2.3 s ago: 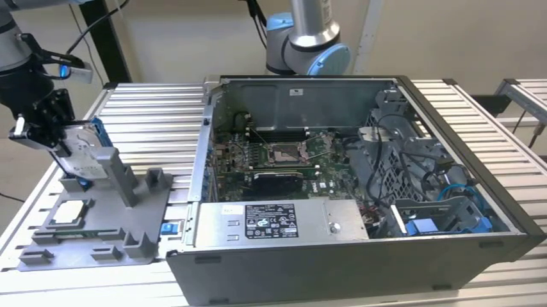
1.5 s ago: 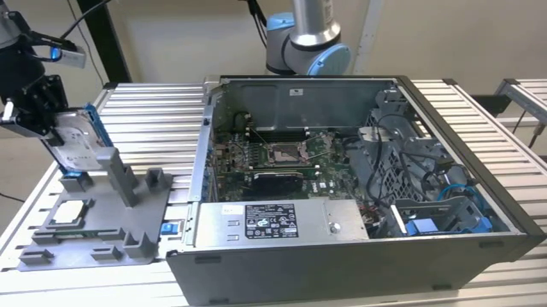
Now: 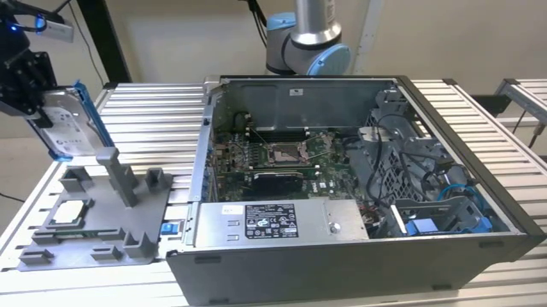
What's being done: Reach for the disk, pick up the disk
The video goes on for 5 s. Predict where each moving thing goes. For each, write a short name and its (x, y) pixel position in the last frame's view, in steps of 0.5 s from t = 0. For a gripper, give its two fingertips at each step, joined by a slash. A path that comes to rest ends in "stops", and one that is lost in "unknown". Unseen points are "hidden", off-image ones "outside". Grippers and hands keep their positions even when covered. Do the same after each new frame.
hard disk in blue caddy: (69, 123) (67, 117) (64, 113) (62, 109) (60, 105) (58, 103) (56, 101) (56, 99) (55, 98) (55, 97) (52, 94)
gripper: (50, 128)/(50, 128) (46, 122)/(46, 122) (43, 117)/(43, 117) (40, 113)/(40, 113) (38, 110)/(38, 110) (36, 107)/(36, 107) (36, 106)/(36, 106) (35, 105)/(35, 105) (35, 104)/(35, 104) (34, 103)/(34, 103) (31, 99)/(31, 99)

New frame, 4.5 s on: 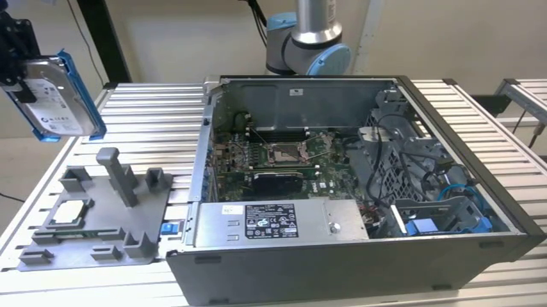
hard disk in blue caddy: (55, 97) (52, 94) (50, 90) (48, 87) (48, 86) (47, 84) (46, 82) (44, 79) (42, 76) (40, 73) (39, 71)
gripper: (34, 103)/(34, 103) (31, 99)/(31, 99) (28, 95)/(28, 95) (27, 92)/(27, 92) (26, 91)/(26, 91) (25, 90)/(25, 90) (24, 88)/(24, 88) (23, 86)/(23, 86) (20, 82)/(20, 82) (18, 78)/(18, 78) (17, 78)/(17, 78)

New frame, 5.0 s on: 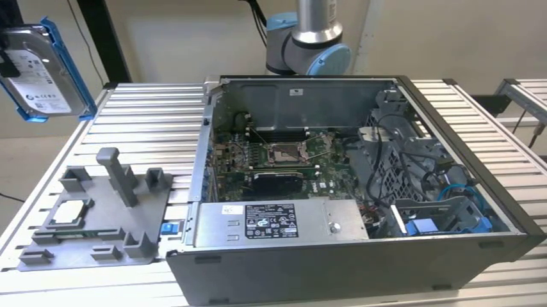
hard disk in blue caddy: (39, 71) (37, 66) (33, 59) (26, 48) (24, 43) (23, 40) (23, 40) (25, 39) (31, 39) (37, 39) (44, 39)
gripper: (17, 78)/(17, 78) (15, 74)/(15, 74) (7, 62)/(7, 62) (0, 52)/(0, 52) outside outside outside outside (4, 43)/(4, 43) (12, 43)/(12, 43) (20, 43)/(20, 43)

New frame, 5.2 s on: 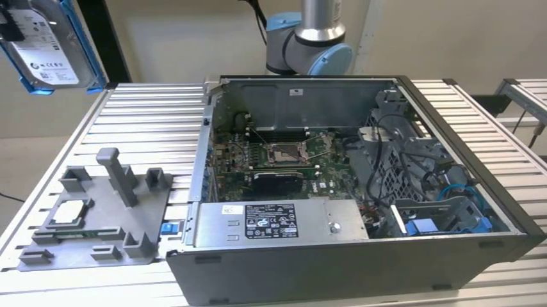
hard disk in blue caddy: (47, 39) (56, 39) (64, 39) (70, 39) (79, 39) (87, 39) (93, 39) (100, 39) (109, 39) (116, 39) (122, 39)
gripper: (23, 43)/(23, 43) (31, 42)/(31, 42) (39, 42)/(39, 42) (48, 42)/(48, 42) (56, 42)/(56, 42) (64, 42)/(64, 42) (71, 42)/(71, 42) (79, 42)/(79, 42) (86, 41)/(86, 41) (94, 41)/(94, 41) (101, 41)/(101, 41)

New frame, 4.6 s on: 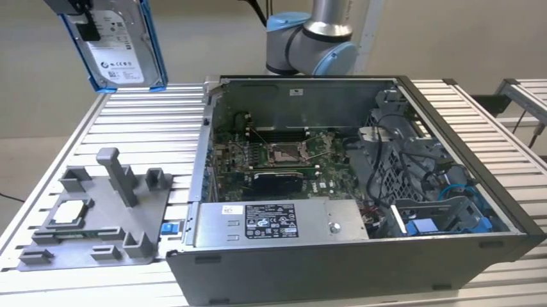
hard disk in blue caddy: (117, 39) (123, 39) (130, 39) (136, 39) (143, 39) (151, 39) (158, 39) (165, 39) (171, 39) (178, 39) (188, 39)
gripper: (95, 41)/(95, 41) (102, 41)/(102, 41) (109, 41)/(109, 41) (116, 41)/(116, 41) (124, 41)/(124, 41) (132, 41)/(132, 41) (138, 40)/(138, 40) (145, 40)/(145, 40) (152, 40)/(152, 40) (159, 40)/(159, 40) (170, 40)/(170, 40)

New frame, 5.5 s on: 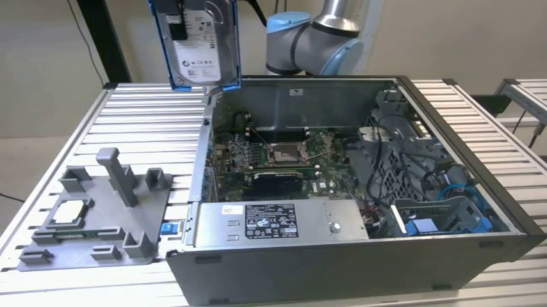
hard disk in blue caddy: (198, 38) (208, 38) (218, 38) (229, 38) (239, 38) (248, 38) (257, 38) (267, 38) (275, 38) (284, 38) (292, 38)
gripper: (181, 40)/(181, 40) (192, 39)/(192, 39) (202, 39)/(202, 39) (212, 39)/(212, 39) (222, 39)/(222, 39) (231, 39)/(231, 39) (241, 39)/(241, 39) (249, 39)/(249, 39) (258, 38)/(258, 38) (266, 38)/(266, 38) (275, 38)/(275, 38)

